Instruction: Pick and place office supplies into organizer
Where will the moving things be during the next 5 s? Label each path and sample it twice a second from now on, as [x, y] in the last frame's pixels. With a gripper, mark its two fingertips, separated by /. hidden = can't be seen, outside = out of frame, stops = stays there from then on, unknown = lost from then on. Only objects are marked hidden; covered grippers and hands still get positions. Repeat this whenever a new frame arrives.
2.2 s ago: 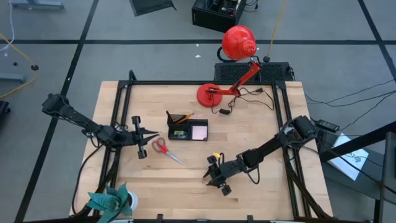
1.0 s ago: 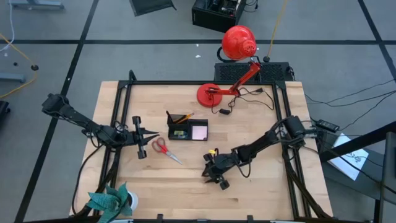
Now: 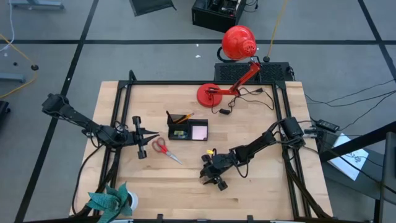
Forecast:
robot's right gripper: [204, 185]/[200, 179] [202, 184]/[201, 181] [197, 185]/[197, 185] [205, 184]/[202, 180] [207, 183]/[204, 177] [206, 182]/[204, 178] [205, 182]/[204, 179] [203, 181]/[202, 180] [196, 171]/[195, 170] [185, 148]/[185, 147] [180, 130]/[180, 130]

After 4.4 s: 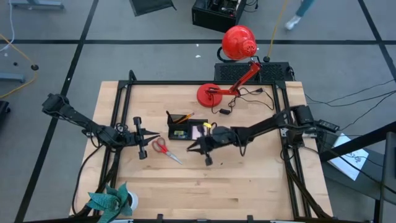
black pen: [170, 117] [170, 117] [170, 117] [178, 119] [181, 120] stops
robot's right gripper: [187, 150]/[187, 149] [180, 133]/[180, 132] [180, 131]/[180, 131] [181, 135]/[181, 134] [180, 137]/[180, 132] [196, 174]/[193, 169] [206, 177]/[204, 172] [206, 182]/[204, 177] [208, 179]/[206, 175] [205, 175]/[205, 175] [197, 175]/[197, 175]

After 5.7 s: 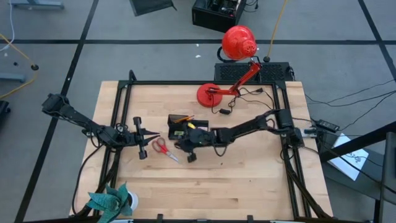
robot's left gripper: [159, 134]/[160, 136] [159, 134]/[160, 136] [159, 134]/[160, 136] [159, 134]/[160, 135] [159, 132]/[159, 134] [158, 131]/[159, 133] [165, 134]/[165, 135] [185, 162]/[184, 164] [194, 183]/[192, 184] [203, 178]/[198, 181] [201, 183]/[196, 185]
robot's right gripper: [175, 143]/[175, 143] [175, 134]/[175, 133] [177, 134]/[177, 132] [175, 135]/[176, 131] [189, 146]/[189, 145] [216, 141]/[216, 141] [222, 138]/[222, 138] stops

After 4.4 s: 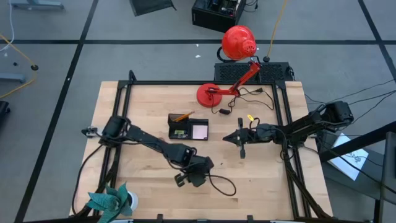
robot's left gripper: [202, 178]/[198, 180] [201, 183]/[196, 185] [207, 186]/[203, 187] [204, 185]/[200, 187] [213, 177]/[209, 180] [207, 182]/[203, 184] [202, 183]/[196, 187] [202, 181]/[195, 186] [202, 182]/[195, 186] [200, 183]/[197, 185] [200, 184]/[200, 184]

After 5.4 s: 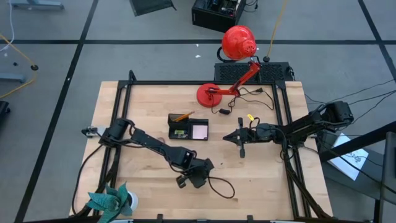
robot's left gripper: [201, 180]/[201, 180] [202, 167]/[202, 167] [193, 161]/[193, 162] [181, 147]/[181, 147] [175, 148]/[175, 149] stops
robot's right gripper: [222, 138]/[222, 138] [222, 138]/[222, 138] [223, 163]/[223, 162] [212, 177]/[209, 169] [203, 184]/[201, 176] [205, 183]/[202, 175] [203, 181]/[201, 174] [206, 180]/[204, 176] [209, 180]/[207, 175] [211, 179]/[209, 172] [208, 179]/[206, 172]

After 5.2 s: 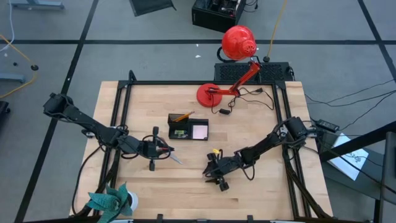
robot's right gripper: [207, 180]/[204, 173] [207, 180]/[204, 173] [205, 180]/[203, 173] [207, 177]/[206, 173] [205, 174]/[204, 171] [190, 157]/[190, 155] [183, 138]/[183, 135] [179, 133]/[179, 130] [179, 134]/[180, 128] [177, 144]/[177, 141] [172, 154]/[172, 153]

